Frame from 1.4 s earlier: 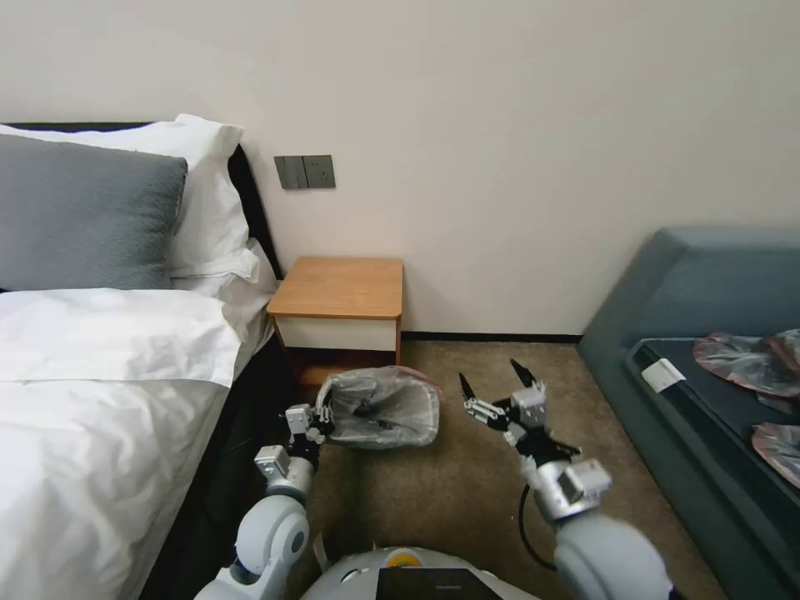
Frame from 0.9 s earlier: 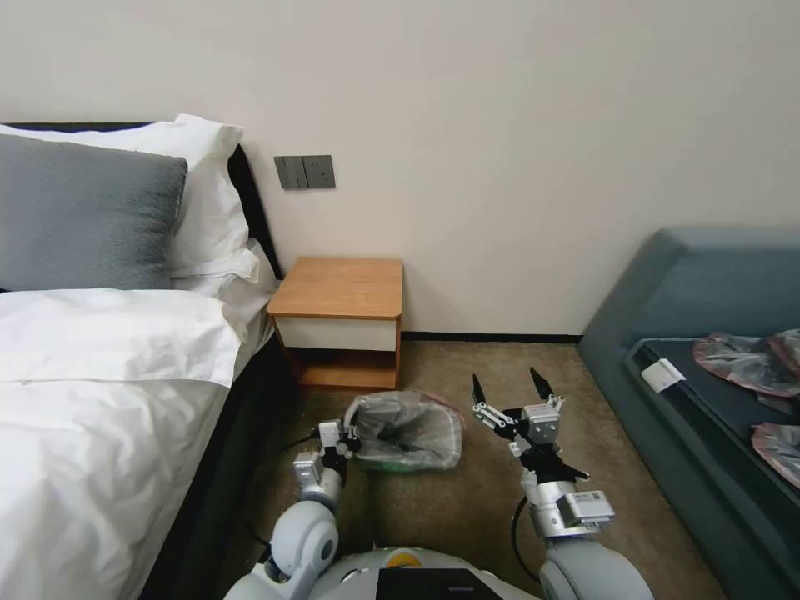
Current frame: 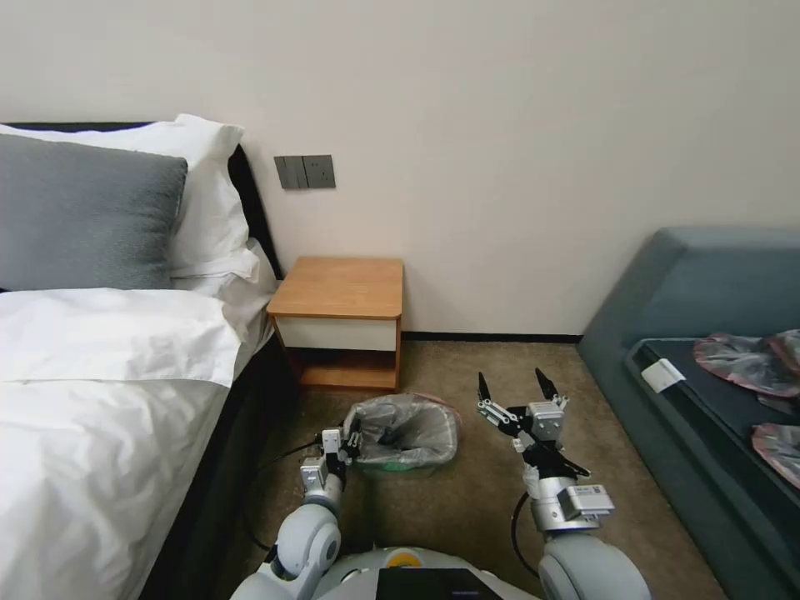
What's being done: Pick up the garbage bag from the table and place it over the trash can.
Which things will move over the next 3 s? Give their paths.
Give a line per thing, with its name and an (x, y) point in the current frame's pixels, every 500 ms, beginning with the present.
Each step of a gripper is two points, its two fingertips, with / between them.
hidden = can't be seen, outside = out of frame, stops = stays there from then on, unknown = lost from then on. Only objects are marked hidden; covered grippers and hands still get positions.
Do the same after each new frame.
robot's left gripper: (345, 422)/(359, 421) (331, 412)/(366, 409) (295, 387)/(339, 390) (243, 395)/(297, 396) (229, 399)/(285, 399) stops
robot's right gripper: (535, 371)/(480, 375) (530, 373)/(475, 377) (551, 392)/(495, 391) (566, 409)/(508, 406) stops

